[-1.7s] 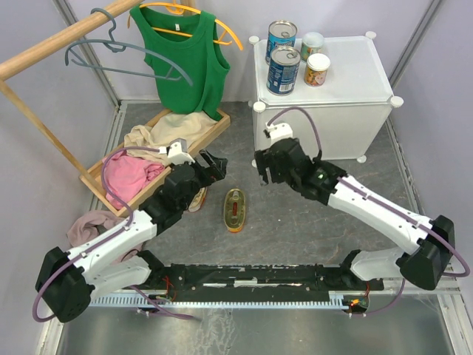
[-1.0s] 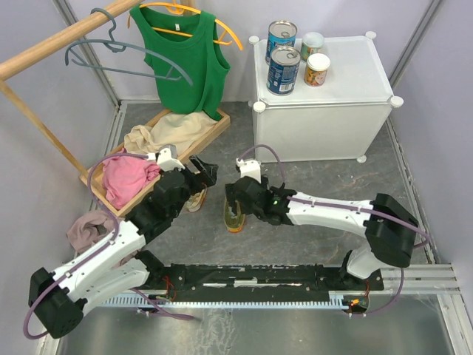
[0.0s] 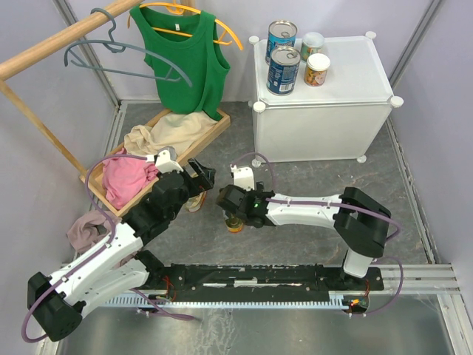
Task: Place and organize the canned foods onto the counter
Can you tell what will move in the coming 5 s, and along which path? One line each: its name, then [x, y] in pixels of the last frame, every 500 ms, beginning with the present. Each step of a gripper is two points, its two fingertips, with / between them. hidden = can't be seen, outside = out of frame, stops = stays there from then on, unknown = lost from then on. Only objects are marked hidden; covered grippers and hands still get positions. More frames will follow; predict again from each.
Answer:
robot's right gripper: [230, 208]/[254, 203] [228, 207]/[252, 202] [228, 206]/[252, 202] [230, 209]/[254, 204] [228, 211]/[252, 205] [220, 207]/[244, 202] [222, 210]/[246, 205] [224, 213]/[248, 209] [228, 213]/[247, 208] [232, 214]/[251, 208] [235, 210]/[255, 202]

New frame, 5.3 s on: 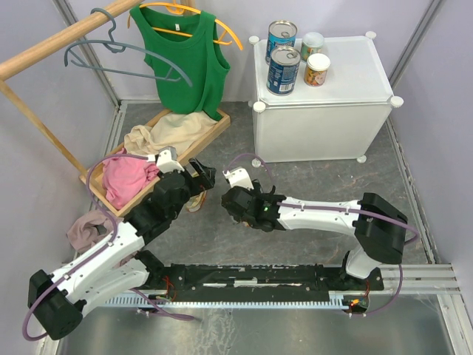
oval gold tin: [239, 205] [242, 201] [246, 180] [271, 132] [303, 93] [331, 78] [346, 69] [346, 64] [350, 62] stops
robot's left gripper: [192, 176]/[213, 169] [191, 173]/[212, 165] [188, 170]/[210, 163] [188, 169]/[209, 162] [188, 170]/[210, 163] [190, 171]/[212, 164] [194, 170]/[216, 163] [199, 170]/[221, 163] [204, 168]/[226, 162] stops
robot's right gripper: [236, 210]/[255, 201] [236, 209]/[255, 198] [234, 188]/[254, 176] [261, 137]/[286, 129] [293, 95]/[320, 92] [323, 79]/[349, 80] [339, 69]/[364, 72] [337, 64]/[360, 66] [341, 63]/[364, 64] [340, 60]/[366, 62] [341, 58]/[368, 60]

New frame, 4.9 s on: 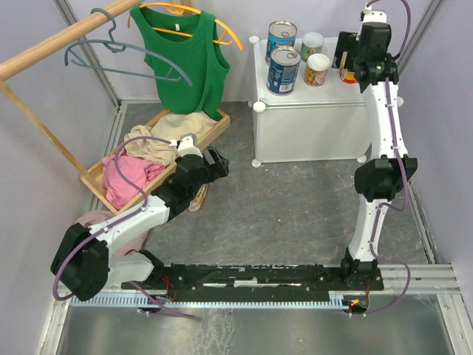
oval gold tin: [350, 60] [351, 60] [351, 60] [352, 58] [353, 56] [354, 52] stops
robot's right gripper: [340, 59]/[367, 61] [344, 57]/[373, 60] [351, 64]/[356, 64] [349, 70]/[352, 71] [351, 77]/[354, 77] [367, 65]/[370, 66] [372, 65]/[374, 66] [369, 69]/[372, 70] [363, 68]/[367, 69] [353, 63]/[380, 69] [348, 62]/[375, 64]

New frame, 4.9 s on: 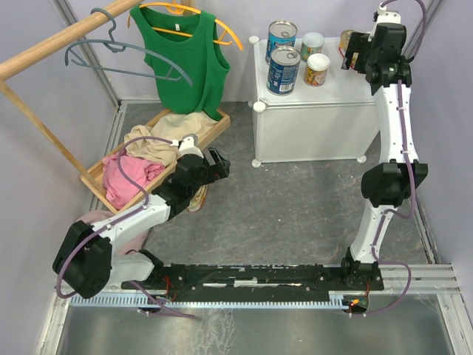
oval gold tin: [353, 50] [353, 50] [353, 50] [353, 50] [352, 50] [342, 50] [340, 50] [340, 50] [341, 49] stops
robot's right gripper: [349, 60]/[377, 63] [347, 60]/[374, 62] [348, 59]/[371, 60] [348, 59]/[369, 60] [346, 58]/[366, 60] [333, 59]/[352, 61] [331, 62]/[355, 65] [333, 62]/[358, 65] [352, 49]/[361, 51] [359, 43]/[363, 44] [358, 42]/[361, 44]

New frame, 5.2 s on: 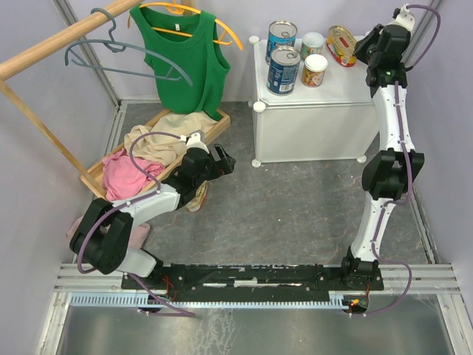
oval gold tin: [342, 46] [340, 52] [338, 54] [336, 56] stops
robot's left gripper: [214, 166]/[234, 160] [213, 165]/[233, 159] [212, 165]/[232, 159] [211, 164]/[231, 159] [212, 164]/[231, 159] [212, 164]/[232, 159] [210, 164]/[230, 158] [197, 163]/[219, 158] [182, 186]/[206, 180] [176, 191]/[200, 184] [181, 200]/[203, 192]
robot's right gripper: [357, 44]/[360, 46] [351, 52]/[354, 53] [348, 56]/[351, 57] [348, 57]/[351, 58] [350, 58]/[353, 59] [356, 58]/[359, 59] [350, 52]/[366, 59] [353, 36]/[377, 44] [337, 62]/[361, 69] [319, 81]/[343, 85] [315, 87]/[339, 90]

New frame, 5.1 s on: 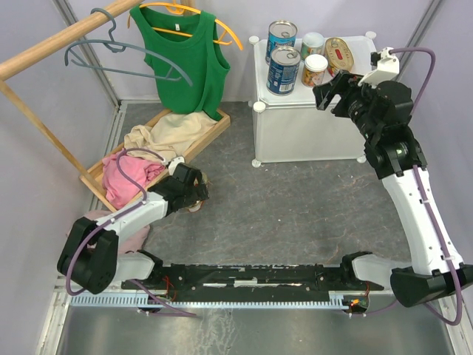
oval gold tin: [196, 192] [198, 190] [201, 186] [202, 183] stops
robot's left gripper: [182, 201]/[204, 194] [191, 208]/[208, 201] [203, 203]/[217, 196] [211, 197]/[225, 191] [188, 195]/[205, 187] [170, 195]/[190, 183] stops
robot's right gripper: [315, 88]/[339, 90] [300, 101]/[324, 102] [284, 113]/[308, 110] [247, 147]/[269, 136] [221, 167]/[241, 152] [205, 180]/[222, 166] [199, 188]/[215, 173] [198, 190]/[213, 175] [198, 192]/[214, 177] [198, 192]/[213, 177] [201, 196]/[215, 182]

